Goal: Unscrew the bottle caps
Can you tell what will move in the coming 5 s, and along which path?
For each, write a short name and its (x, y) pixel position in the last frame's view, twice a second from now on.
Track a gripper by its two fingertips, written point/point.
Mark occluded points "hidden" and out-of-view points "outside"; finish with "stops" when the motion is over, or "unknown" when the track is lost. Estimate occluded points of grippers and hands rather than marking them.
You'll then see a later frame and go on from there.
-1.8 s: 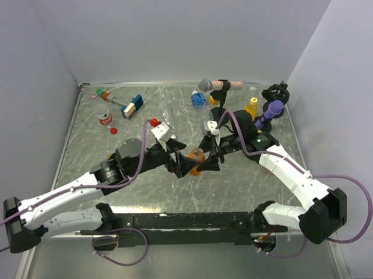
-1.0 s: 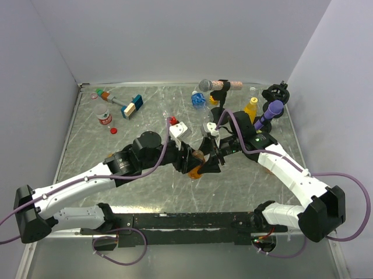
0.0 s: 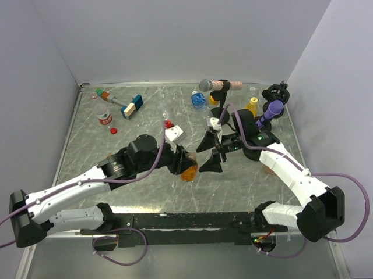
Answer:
small orange juice bottle: (189, 167) (136, 150) hidden (94, 140) (100, 141) stops
clear bottle with white cap: (138, 144) (138, 144) (138, 144) (138, 144) (138, 144) (138, 144) (138, 144) (138, 144) (138, 143) (139, 146) (169, 157)
robot's left gripper: (190, 155)/(196, 162) (131, 137)/(140, 138) (87, 131)/(97, 128) (86, 130)/(94, 127) (91, 131)/(99, 128) (82, 128)/(100, 122) (98, 114)/(116, 110) (128, 139)/(146, 140) (134, 141)/(146, 143) (136, 145)/(145, 147) (166, 157)/(172, 160)
robot's right gripper: (199, 169)/(196, 151) (208, 157)/(210, 139) (208, 157)/(210, 139) (208, 157)/(210, 139) (208, 156)/(211, 140) (209, 155)/(212, 139) (211, 156)/(213, 139) (211, 156)/(214, 139) (212, 156)/(214, 139) (212, 157)/(214, 140) (217, 175)/(212, 154)

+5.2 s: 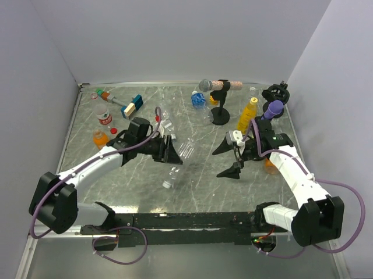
clear bottle with white cap: (180, 161) (197, 154) (207, 139) (209, 138) (205, 144) (195, 159) (194, 160) (194, 155) (194, 149) (192, 142) (193, 140)
robot's left gripper: (177, 162)/(182, 163) (194, 155)/(198, 154) (202, 139)/(207, 138) (196, 135)/(206, 134) (166, 135)/(178, 146) (178, 160)/(184, 175) (183, 162)/(187, 172) (177, 163)/(182, 173) (175, 155)/(179, 163) (174, 150)/(177, 159) (176, 148)/(179, 156)
robot's right gripper: (216, 175)/(213, 154) (209, 162)/(208, 149) (202, 155)/(202, 146) (201, 151)/(202, 148) (203, 162)/(202, 152) (205, 182)/(202, 171) (206, 184)/(203, 173) (214, 163)/(214, 144) (223, 154)/(225, 138) (220, 138)/(221, 137) (217, 125)/(216, 129)

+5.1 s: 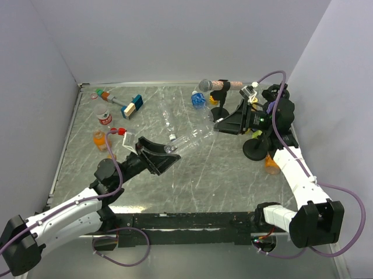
clear bottle with white cap: (193, 139) (193, 140) (193, 143) (195, 150) (197, 153) (197, 156) (197, 159) (197, 164) (198, 176) stops
robot's left gripper: (176, 148)/(180, 155) (176, 148)/(180, 155) (176, 151)/(182, 161) (190, 149)/(198, 163) (198, 156)/(205, 171) (202, 159)/(207, 172) (204, 163)/(207, 170) (199, 170)/(203, 180) (197, 176)/(201, 187) (198, 175)/(203, 186) (200, 173)/(204, 184)
robot's right gripper: (215, 125)/(214, 127) (213, 123)/(213, 125) (213, 123)/(213, 125) (208, 138)/(210, 135) (208, 142)/(210, 139) (208, 143)/(210, 140) (208, 143)/(210, 140) (221, 156)/(226, 138) (219, 175)/(221, 163) (217, 171)/(220, 164) (218, 168)/(219, 164)

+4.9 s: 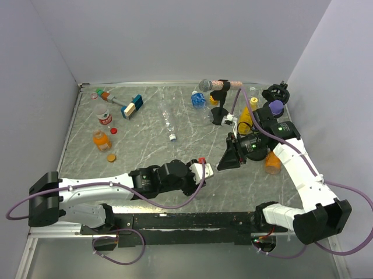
clear bottle with white cap: (199, 175) (197, 172) (196, 168) (194, 165) (195, 163) (196, 161) (196, 160) (193, 169) stops
robot's left gripper: (199, 174)/(204, 185) (198, 174)/(200, 185) (199, 175)/(200, 185) (195, 165)/(198, 175) (192, 155)/(198, 165) (194, 155)/(200, 165) (195, 156)/(201, 167) (196, 171)/(198, 181) (193, 169)/(196, 179) stops
robot's right gripper: (217, 168)/(219, 165) (214, 169)/(213, 164) (214, 168)/(212, 161) (222, 154)/(227, 136) (217, 152)/(222, 147) (214, 150)/(217, 146) (214, 150)/(216, 148) (214, 165)/(212, 158) (213, 166)/(212, 154) (223, 167)/(225, 148) (220, 163)/(224, 147)

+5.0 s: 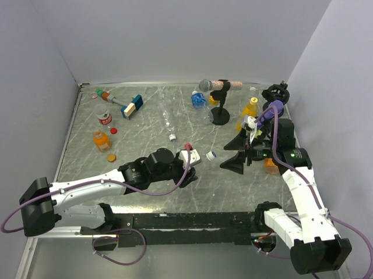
robot's left gripper: (192, 168)/(197, 178) (191, 164)/(197, 174) (192, 163)/(198, 173) (194, 164)/(199, 175) (195, 165)/(200, 175) (196, 166)/(200, 177) (197, 177)/(200, 188) (197, 174)/(201, 185) (191, 167)/(196, 177) (192, 164)/(197, 174) (193, 164)/(198, 174)
robot's right gripper: (220, 164)/(224, 147) (220, 158)/(224, 146) (220, 160)/(224, 150) (214, 163)/(217, 155) (214, 157)/(216, 154) (216, 161)/(216, 158) (217, 174)/(216, 167) (218, 172)/(217, 153) (217, 160)/(220, 147) (211, 158)/(213, 151) (212, 157)/(213, 154)

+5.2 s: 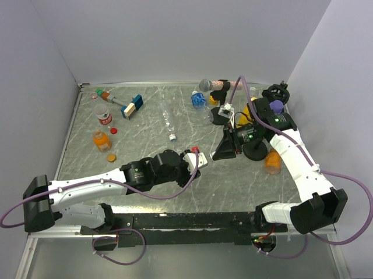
clear bottle with white cap: (194, 166) (193, 169) (192, 169) (191, 167) (192, 166) (189, 170) (187, 170) (191, 168) (194, 168) (194, 167) (191, 170)
robot's left gripper: (194, 165)/(198, 176) (194, 173)/(197, 184) (191, 170)/(195, 181) (191, 164)/(196, 175) (190, 165)/(195, 175) (190, 170)/(195, 180) (189, 176)/(192, 185) (188, 170)/(193, 180) (190, 166)/(196, 176) (191, 166)/(197, 176) (191, 170)/(195, 181)
robot's right gripper: (212, 158)/(213, 155) (213, 168)/(211, 160) (214, 155)/(216, 136) (212, 153)/(215, 149) (211, 155)/(213, 153) (210, 160)/(210, 155) (207, 166)/(205, 152) (213, 153)/(216, 141) (212, 158)/(216, 153) (212, 158)/(214, 156) (212, 162)/(212, 158)

